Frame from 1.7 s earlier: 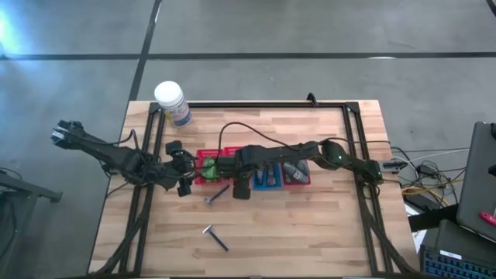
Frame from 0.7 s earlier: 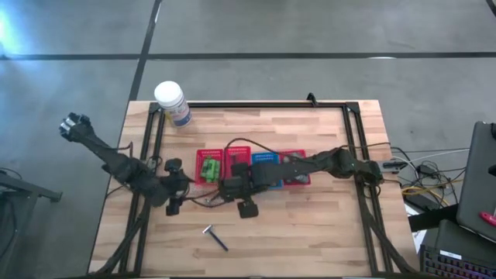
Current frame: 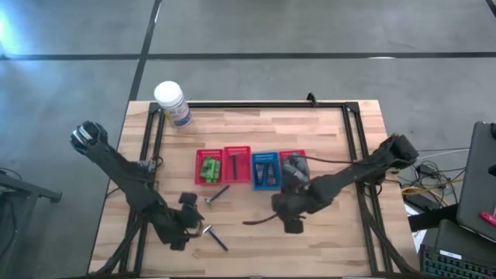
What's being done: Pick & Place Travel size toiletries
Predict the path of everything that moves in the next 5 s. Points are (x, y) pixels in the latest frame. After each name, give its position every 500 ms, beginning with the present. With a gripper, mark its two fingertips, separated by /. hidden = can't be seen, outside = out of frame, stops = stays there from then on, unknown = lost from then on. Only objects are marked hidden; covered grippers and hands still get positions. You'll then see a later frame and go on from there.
razor with dark blue handle: (215, 237) (215, 237) (215, 237) (217, 240) (228, 211) (237, 192) (246, 188) (249, 188) stops
robot's left gripper: (203, 219)/(200, 235) (216, 234)/(209, 248) (217, 233)/(213, 240) (214, 238)/(213, 239) (226, 211)/(226, 213) (234, 190)/(234, 192) (244, 185)/(244, 187) stops
robot's right gripper: (280, 216)/(279, 200) (288, 216)/(289, 199) (297, 216)/(298, 201) (297, 211)/(300, 199) (269, 213)/(272, 205) (259, 197)/(265, 193) (257, 186)/(263, 184) stops

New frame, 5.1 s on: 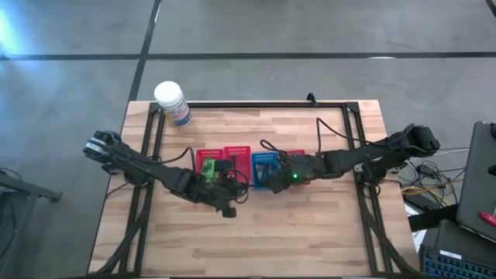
razor with dark blue handle: (250, 186) (250, 186) (250, 179) (249, 172) (249, 173) (249, 174) (240, 173) (235, 170) (238, 167) stops
robot's left gripper: (246, 184)/(246, 185) (246, 183)/(246, 185) (244, 179)/(245, 188) (229, 169)/(233, 182) (246, 167)/(248, 178) (248, 171)/(249, 175) (240, 171)/(240, 172) (235, 158)/(236, 159) (235, 160)/(238, 161) (231, 179)/(233, 184) (215, 195)/(219, 205)
robot's right gripper: (258, 184)/(261, 183) (259, 184)/(260, 184) (259, 178)/(259, 178) (259, 171)/(260, 171) (259, 173)/(260, 172) (259, 174)/(260, 173) (259, 173)/(262, 172) (274, 157)/(283, 155) (273, 157)/(284, 154) (275, 170)/(284, 164) (275, 181)/(284, 172)

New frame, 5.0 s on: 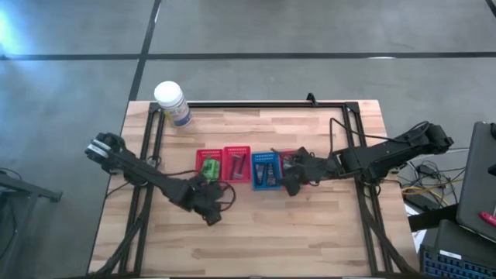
razor with dark blue handle: (217, 195) (217, 195) (217, 195) (217, 194) (223, 190) (233, 172) (238, 166) stops
robot's left gripper: (214, 195)/(219, 204) (213, 193)/(216, 203) (215, 193)/(219, 202) (218, 196)/(219, 198) (224, 199)/(225, 200) (236, 159)/(237, 159) (236, 163)/(238, 164) (225, 188)/(226, 190) (214, 98)/(214, 99) (176, 87)/(176, 87) (129, 96)/(130, 96)
robot's right gripper: (275, 180)/(284, 172) (275, 186)/(283, 177) (274, 186)/(284, 176) (275, 186)/(284, 176) (274, 189)/(282, 180) (274, 180)/(284, 173) (275, 180)/(284, 173) (287, 220)/(287, 208) (272, 110)/(278, 102) (294, 88)/(308, 75) (310, 94)/(322, 86)

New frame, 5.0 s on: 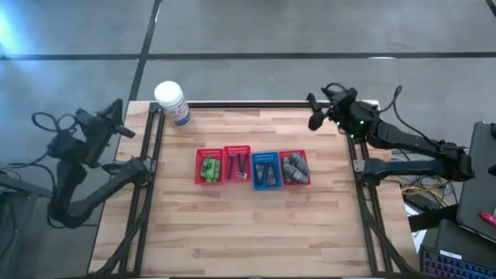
robot's left gripper: (130, 97)/(130, 97) (114, 109)/(117, 108) (124, 118)/(128, 117) (97, 130)/(100, 128) (102, 122)/(105, 120) (97, 123)/(99, 120) stops
robot's right gripper: (309, 96)/(321, 87) (306, 110)/(316, 103) (316, 121)/(325, 115) (351, 109)/(363, 109) (380, 103)/(394, 109) (385, 103)/(400, 112) (385, 104)/(399, 111) (386, 104)/(398, 110) (373, 102)/(384, 105) (358, 107)/(368, 106) (357, 107)/(369, 107)

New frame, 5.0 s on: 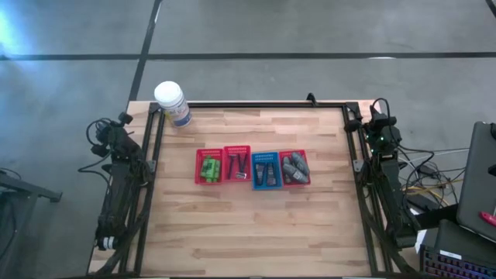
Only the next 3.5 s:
robot's left gripper: (98, 123)/(100, 121) (148, 107)/(150, 107) (140, 107)/(142, 107) stops

